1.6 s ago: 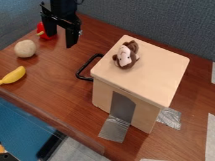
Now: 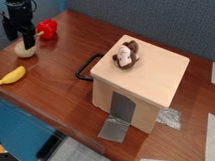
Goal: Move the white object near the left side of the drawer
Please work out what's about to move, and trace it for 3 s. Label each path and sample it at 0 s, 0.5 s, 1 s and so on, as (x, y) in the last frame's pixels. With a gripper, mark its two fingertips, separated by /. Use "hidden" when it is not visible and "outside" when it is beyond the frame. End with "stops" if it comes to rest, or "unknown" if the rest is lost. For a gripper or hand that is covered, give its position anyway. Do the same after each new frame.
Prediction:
white potato: (26, 48) (26, 50) (27, 45) (48, 39) (82, 36) (95, 40) (94, 48)
black robot gripper: (12, 40)/(28, 49) (21, 49)/(36, 57) (22, 46)/(38, 54) (42, 40)/(59, 48) (75, 37)/(91, 44) (88, 40)/(104, 48) (87, 48)/(103, 56)

